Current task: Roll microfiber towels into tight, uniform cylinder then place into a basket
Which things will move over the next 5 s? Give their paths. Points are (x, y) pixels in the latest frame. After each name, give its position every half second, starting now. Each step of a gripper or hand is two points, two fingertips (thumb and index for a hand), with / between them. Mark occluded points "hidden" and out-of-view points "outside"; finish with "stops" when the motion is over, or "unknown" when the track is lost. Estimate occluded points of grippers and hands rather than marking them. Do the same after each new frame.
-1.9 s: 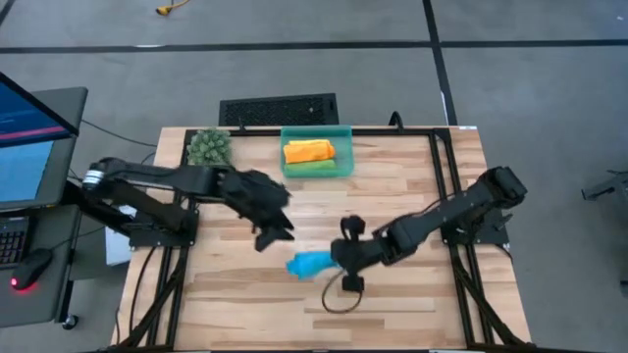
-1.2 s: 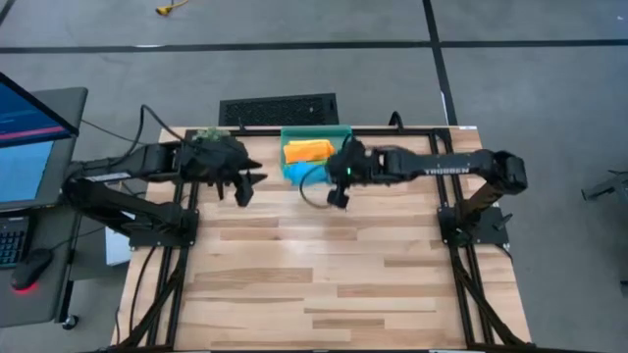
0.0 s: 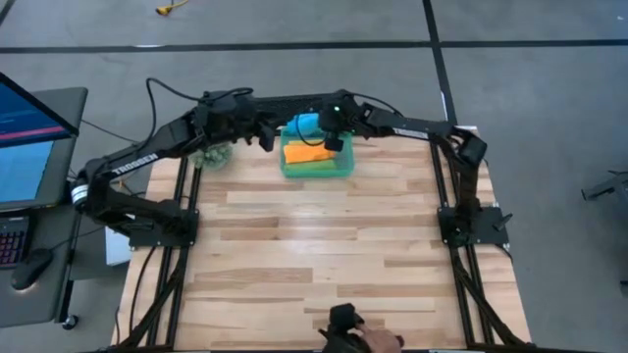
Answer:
blue microfiber towel: (306, 125) (307, 132) stops
hand on the right: (359, 339)/(357, 325) (349, 341)/(348, 327) (341, 342)/(340, 329) (341, 339)/(339, 326) (342, 338)/(339, 325) (348, 342)/(342, 324) (360, 342)/(353, 320) outside outside outside outside
robot's left gripper: (275, 113)/(282, 119) (277, 114)/(283, 120) (277, 115)/(284, 121) (279, 117)/(285, 124) (279, 117)/(285, 124) (279, 117)/(285, 124) (279, 117)/(285, 124) (279, 117)/(285, 124) (279, 117)/(285, 124) (279, 118)/(285, 125) (270, 131)/(275, 140)
robot's right gripper: (325, 121)/(326, 119) (319, 124)/(319, 122) (317, 135)/(317, 134) (318, 135)/(318, 132) (318, 137)/(317, 134) (319, 144)/(318, 133) (326, 135)/(327, 122) (318, 125)/(321, 117) (319, 135)/(322, 128) (321, 131)/(324, 124) (333, 120)/(336, 112)

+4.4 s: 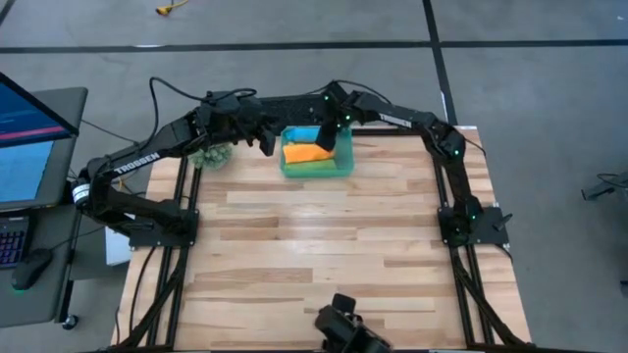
robot's left gripper: (279, 118)/(285, 124) (270, 126)/(275, 134) (260, 156)/(263, 163) (245, 184)/(245, 184) (240, 190)/(240, 190) (242, 190)/(242, 190) (246, 196)/(246, 196) (243, 183)/(243, 183) stops
robot's right gripper: (319, 136)/(322, 129) (332, 117)/(335, 110) (338, 146)/(341, 138) (345, 142)/(349, 133) (365, 131)/(370, 123) (389, 138)/(393, 130) (394, 168)/(397, 161) (405, 183)/(407, 176) (404, 180)/(407, 175) (396, 184)/(398, 180) (395, 186)/(398, 181)

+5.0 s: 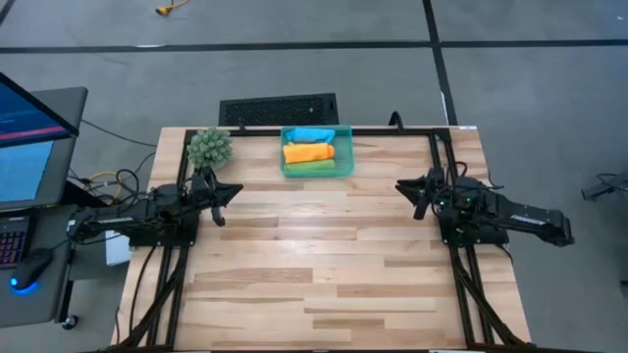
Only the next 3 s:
hand on the left: outside outside outside outside (1, 296)/(12, 289) (12, 275)/(26, 270) (12, 273)/(29, 264)

